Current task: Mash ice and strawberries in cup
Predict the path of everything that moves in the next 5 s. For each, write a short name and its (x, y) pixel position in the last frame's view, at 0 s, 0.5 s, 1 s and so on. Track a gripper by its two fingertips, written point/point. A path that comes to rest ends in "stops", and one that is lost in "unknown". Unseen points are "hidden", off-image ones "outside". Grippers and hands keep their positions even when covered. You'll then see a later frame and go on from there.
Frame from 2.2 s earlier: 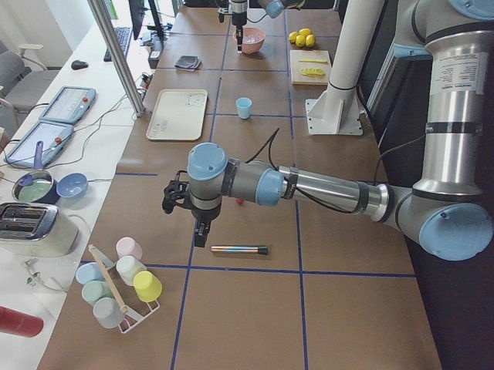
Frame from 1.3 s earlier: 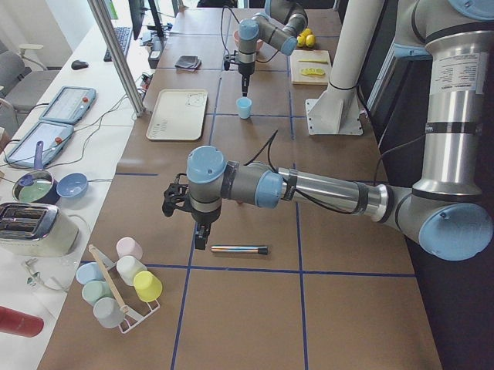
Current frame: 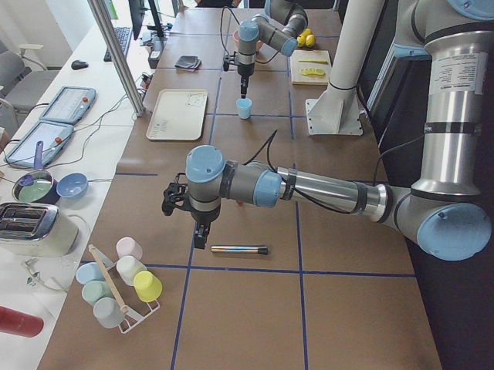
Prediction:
red strawberry: (239, 200) (239, 200) (239, 200) (239, 200) (239, 200) (239, 200) (239, 200) (239, 199) (239, 191) (238, 174) (237, 136)
robot's left gripper: (202, 245)/(209, 218) (206, 232)/(211, 207) (216, 213)/(218, 191) (234, 197)/(233, 178) (242, 199)/(240, 182) (240, 205)/(239, 188) (240, 207)/(239, 191) (240, 206)/(238, 193) (238, 202)/(238, 196) (239, 181)/(238, 176) (237, 133)/(236, 129)
robot's right gripper: (244, 99)/(244, 93) (242, 97)/(243, 87) (233, 83)/(235, 73) (229, 65)/(229, 55) (229, 53)/(228, 44) (230, 50)/(229, 41) (230, 49)/(229, 40) (230, 49)/(229, 40) (230, 49)/(229, 40) (231, 46)/(230, 37) (232, 34)/(230, 25)

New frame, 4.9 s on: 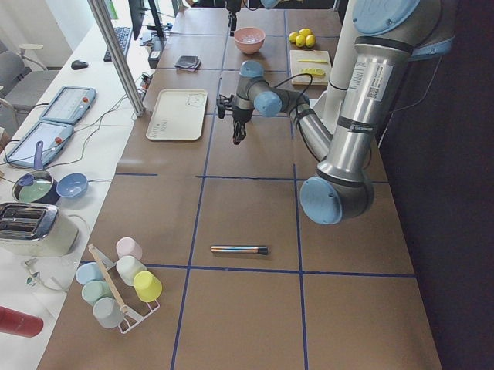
red strawberry: (236, 141) (242, 113) hidden hidden hidden hidden hidden hidden hidden hidden hidden
robot's left gripper: (236, 141)/(235, 136) (242, 108)/(241, 104) (245, 98)/(244, 94) (243, 100)/(241, 96) (243, 102)/(241, 97) (243, 102)/(240, 91) (233, 119)/(232, 107) (220, 147)/(223, 133) (216, 193)/(222, 175) (218, 229)/(223, 208) (216, 247)/(218, 225)
robot's right gripper: (232, 36)/(230, 27) (233, 24)/(231, 16) (235, 15)/(232, 8) (236, 9)/(233, 3) (236, 8)/(233, 1) (236, 7)/(233, 1) (240, 8)/(238, 1) (245, 7)/(243, 2) stops

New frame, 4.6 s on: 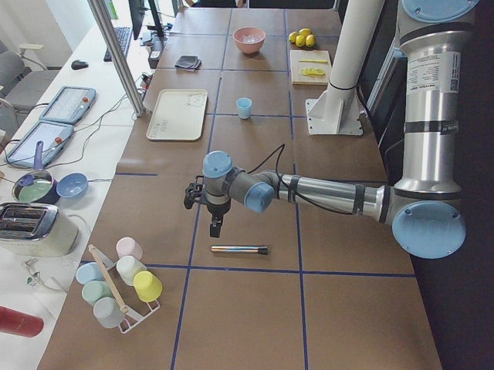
steel muddler with black tip: (239, 250) (239, 250) (239, 250) (239, 250) (239, 250) (238, 247) (237, 243) (236, 239) (227, 197) (217, 155) (207, 113)
robot's left gripper: (217, 237)/(222, 216) (216, 250)/(218, 228) (222, 254)/(223, 232) (226, 254)/(227, 233) (227, 258)/(228, 237) (228, 260)/(228, 239) (228, 255)/(228, 245) (223, 241)/(223, 234) (207, 191)/(209, 184) (194, 146)/(197, 140) (194, 108)/(197, 102)

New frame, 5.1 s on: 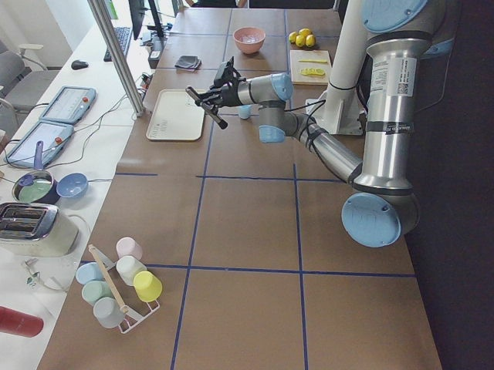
steel muddler with black tip: (206, 108) (229, 89) (244, 76) (239, 76) (235, 76) (232, 77) (232, 78) (232, 78) (232, 81) (232, 83) (232, 85)
robot's left gripper: (195, 105)/(198, 99) (223, 77)/(226, 71) (238, 76)/(240, 71) (235, 77)/(237, 72) (230, 72)/(232, 67) (224, 72)/(227, 67) (224, 73)/(227, 68) (226, 72)/(229, 67) (225, 78)/(228, 74) stops

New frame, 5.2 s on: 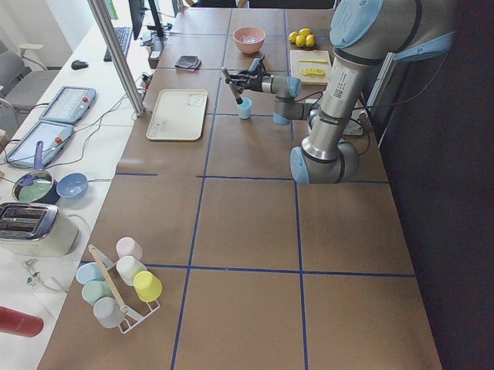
steel muddler with black tip: (232, 86) (235, 87) (236, 88) (236, 90) (236, 91) (236, 89) (235, 88) (234, 84) (234, 74) (233, 65) (230, 83)
robot's left gripper: (226, 81)/(229, 77) (230, 83)/(232, 78) (230, 83)/(232, 79) (230, 85)/(232, 81) (230, 87)/(232, 82) (229, 88)/(232, 84) (229, 84)/(231, 80) (230, 70)/(233, 66) (232, 55)/(235, 50) (227, 52)/(230, 47) (220, 76)/(224, 70)

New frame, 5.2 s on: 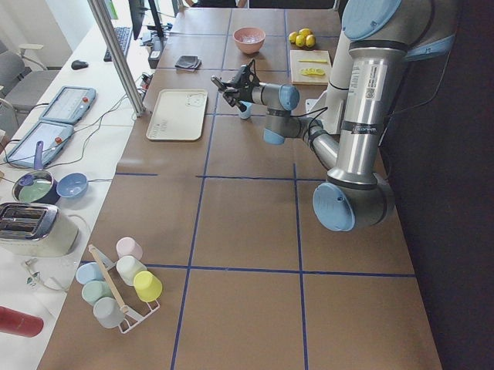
steel muddler with black tip: (228, 94) (233, 119) (237, 145) (242, 171) (246, 200) (244, 215) (242, 230) (239, 246) (239, 248) stops
robot's left gripper: (219, 89)/(222, 83) (219, 124)/(221, 118) (220, 152)/(221, 145) (233, 176)/(232, 168) (237, 204)/(236, 197) (237, 225)/(237, 218) (232, 237)/(233, 230) (227, 248)/(229, 242) (226, 251)/(228, 245) (223, 256)/(226, 240) (224, 255)/(228, 233)

